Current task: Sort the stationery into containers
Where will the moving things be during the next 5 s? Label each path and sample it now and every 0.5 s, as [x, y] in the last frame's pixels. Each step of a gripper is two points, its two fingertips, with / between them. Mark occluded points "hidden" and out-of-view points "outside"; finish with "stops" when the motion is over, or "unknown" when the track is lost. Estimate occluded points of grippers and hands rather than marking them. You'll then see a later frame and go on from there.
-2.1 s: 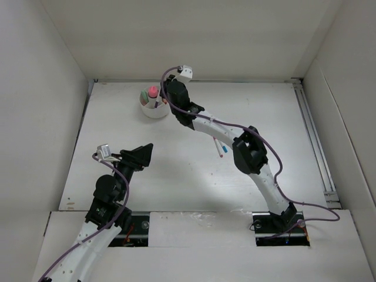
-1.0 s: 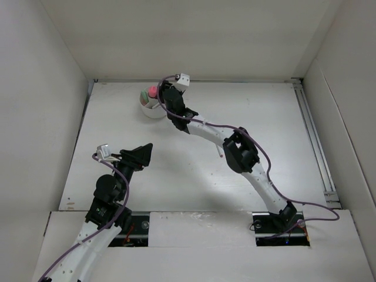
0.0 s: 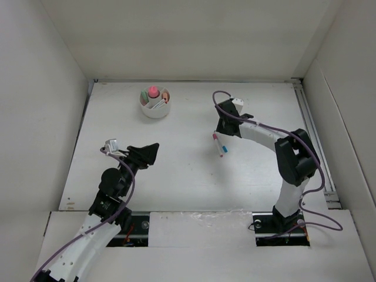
purple-capped marker: [158, 105] [158, 105] [158, 105] [158, 105] [158, 105] [158, 105] [158, 105] [158, 105] [155, 106] [151, 106] [148, 106]
blue-capped marker: [221, 142] [221, 142] [220, 141] [216, 133] [196, 106] [163, 97] [159, 95] [157, 100] hidden [153, 105] [147, 106]
pink-capped marker: [218, 146] [218, 146] [211, 145] [204, 145] stops
right gripper: [217, 130]/[224, 134] [216, 137]/[224, 140] [216, 134]/[222, 136] [214, 124]/[218, 125] [196, 95]/[199, 98] [164, 87]/[166, 90] [162, 88]/[163, 90] [158, 94]/[160, 96] [155, 101]/[161, 104] [178, 117]/[186, 121] [204, 139]/[213, 144]

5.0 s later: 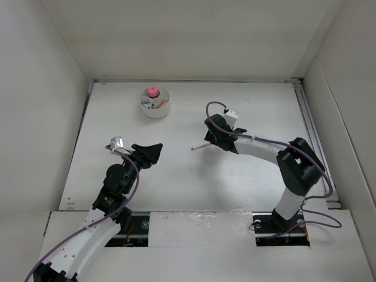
pink-capped marker: [204, 145] [204, 145] [202, 145] [196, 136] [196, 136] [196, 136] [196, 137] [196, 138] [188, 126] [166, 101] [148, 92]
left gripper: [163, 144]/[160, 147] [157, 144]/[155, 147] [146, 142]/[143, 145] [150, 142]/[147, 145] [149, 142]/[146, 145] [149, 142]/[147, 145] [150, 142]/[147, 145] [151, 142]/[148, 145] [151, 142]/[148, 145] [145, 142]/[142, 145] [137, 142]/[134, 145]
right gripper: [205, 140]/[214, 145] [203, 140]/[214, 146] [207, 136]/[212, 139] [203, 130]/[208, 134] [188, 117]/[195, 119] [183, 131]/[192, 131] [181, 135]/[188, 133] [187, 134]/[191, 133] [184, 115]/[188, 116] [166, 87]/[169, 90] [150, 80]/[153, 83]

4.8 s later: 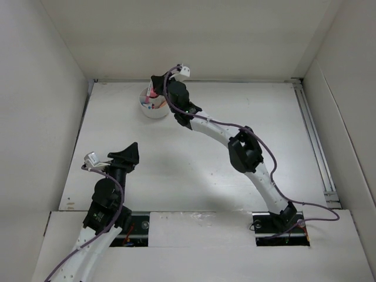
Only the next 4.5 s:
purple-capped marker: [148, 106] [148, 106] [148, 106] hidden [154, 106] stops
blue-capped marker: [146, 106] [146, 106] [146, 106] hidden hidden hidden [159, 105] stops
pink-capped marker: [149, 92] [148, 93] [150, 100] hidden hidden hidden [161, 103] stops
left gripper: [137, 142]/[135, 145] [136, 142]/[133, 145] [136, 142]/[133, 145] [138, 142]/[135, 145] [139, 142]/[136, 145] [149, 142]/[147, 145] [166, 143]/[163, 146] [176, 144]/[173, 146] [179, 139]/[176, 141] [177, 138]/[174, 140]
right gripper: [151, 79]/[153, 83] [150, 81]/[152, 84] [152, 92]/[155, 93] [148, 96]/[157, 97] [144, 93]/[157, 93] [164, 107]/[175, 108] [197, 132]/[204, 135] [193, 138]/[204, 141] [195, 142]/[206, 146] [200, 140]/[211, 144]

